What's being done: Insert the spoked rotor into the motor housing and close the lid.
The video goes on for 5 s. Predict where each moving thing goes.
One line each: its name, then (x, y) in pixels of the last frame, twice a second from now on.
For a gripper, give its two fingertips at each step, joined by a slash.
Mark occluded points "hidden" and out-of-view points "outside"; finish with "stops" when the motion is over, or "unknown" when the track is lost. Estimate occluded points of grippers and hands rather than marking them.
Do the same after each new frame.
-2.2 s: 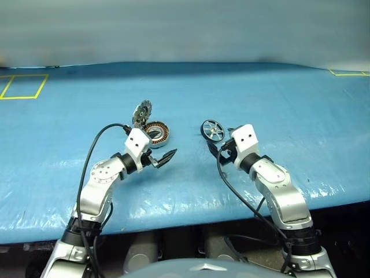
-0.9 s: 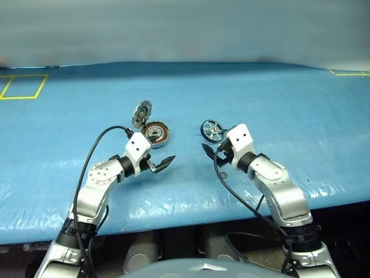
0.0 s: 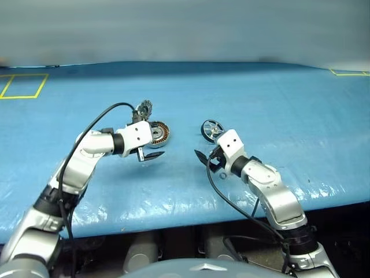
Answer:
round motor housing with copper coils: (155, 134) (155, 134) (155, 134) (155, 134) (155, 134) (155, 134) (155, 134) (156, 134) (165, 140) (173, 152) (175, 156)
round metal motor lid: (142, 114) (142, 114) (141, 113) (142, 112) (144, 112) (145, 112) (146, 113) (147, 113) (157, 117) (168, 126) (171, 128)
left gripper: (157, 126)/(165, 152) (160, 124)/(152, 148) (160, 126)/(144, 150) (161, 128)/(142, 151) (163, 129)/(144, 148) (164, 132)/(145, 151) (161, 136)/(145, 153) (157, 138)/(148, 149) (163, 143)/(155, 152) (170, 153)/(160, 161) (172, 156)/(162, 163)
right gripper: (194, 149)/(213, 136) (185, 155)/(204, 141) (184, 154)/(204, 140) (184, 152)/(204, 138) (184, 152)/(205, 138) (186, 152)/(206, 138) (187, 151)/(207, 137) (188, 150)/(209, 137) (193, 155)/(214, 142) (199, 163)/(219, 149) (199, 163)/(219, 148)

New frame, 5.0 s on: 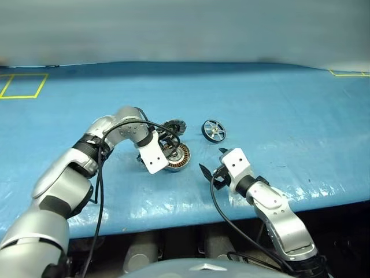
small metal washer: hidden hidden hidden (223, 175) (222, 175) (218, 174) (202, 167) (178, 152) (173, 153) stops
left gripper: (172, 156)/(162, 163) (177, 146)/(160, 172) (180, 142)/(178, 171) (174, 145)/(183, 171) (172, 153)/(182, 177) (168, 154)/(179, 178) (163, 152)/(175, 175) (157, 152)/(171, 173) (154, 153)/(168, 173) stops
right gripper: (199, 163)/(219, 148) (200, 164)/(221, 151) (206, 170)/(227, 159) (210, 177)/(231, 167) (213, 176)/(228, 170) (213, 175)/(220, 171) (199, 168)/(204, 163) (176, 154)/(182, 149) (171, 154)/(176, 149) stops

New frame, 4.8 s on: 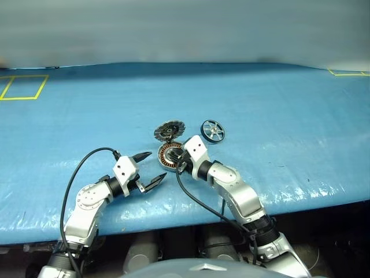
right gripper: (168, 153)/(172, 148) (168, 154)/(173, 149) (163, 159)/(180, 144) (164, 158)/(179, 144) (167, 155)/(175, 147) (168, 152)/(172, 149) (169, 152)/(172, 149) (170, 153)/(173, 151) (175, 156)/(177, 153) (172, 155)/(175, 152) (170, 155)/(173, 152)

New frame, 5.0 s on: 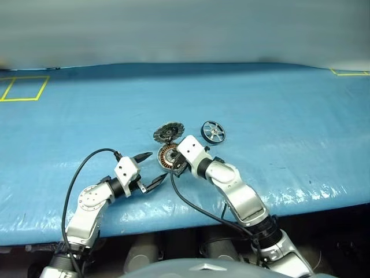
right gripper: (170, 155)/(173, 152) (167, 156)/(170, 153) (166, 154)/(169, 151) (174, 155)/(177, 152) (187, 151)/(191, 147) (203, 144)/(208, 140) (215, 136)/(220, 131) (211, 134)/(214, 130) (208, 135)/(212, 132) (208, 136)/(211, 133) (208, 141)/(211, 138)

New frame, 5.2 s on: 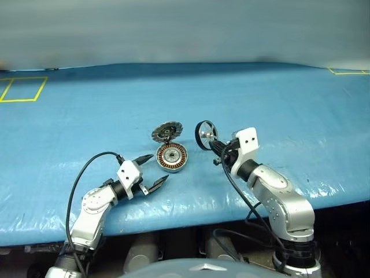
spoked rotor: (206, 136) (187, 147) (178, 151) (175, 152) (173, 153) stops
right gripper: (209, 142)/(212, 140) (190, 154)/(193, 151) (181, 156)/(184, 153) (178, 156)/(181, 153) (175, 155)/(182, 149) (173, 153)/(182, 146) (170, 152)/(179, 145) (169, 153)/(175, 146) (170, 152)/(174, 147) (171, 152)/(175, 147) (170, 153)/(177, 146)

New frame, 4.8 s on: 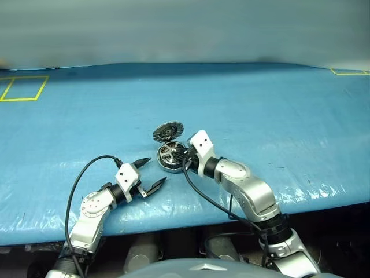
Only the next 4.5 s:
round metal motor lid: (169, 131) (169, 131) (169, 131) (169, 131) (169, 131) (169, 131) (172, 147) (172, 155) stops
left gripper: (151, 158)/(166, 177) (151, 158)/(166, 177) (151, 156)/(166, 175) (150, 156)/(166, 175) (150, 156)/(165, 174) (147, 155)/(164, 173) (135, 151)/(152, 169) (135, 140)/(153, 157) (140, 140)/(158, 158) (144, 142)/(161, 161)
right gripper: (171, 153)/(176, 148) (168, 152)/(178, 143) (170, 154)/(173, 151) (168, 154)/(171, 151) (188, 137)/(191, 134) (168, 106)/(171, 103) (166, 138)/(169, 135) (163, 155)/(166, 152) (167, 149)/(173, 145) (159, 152)/(177, 137)

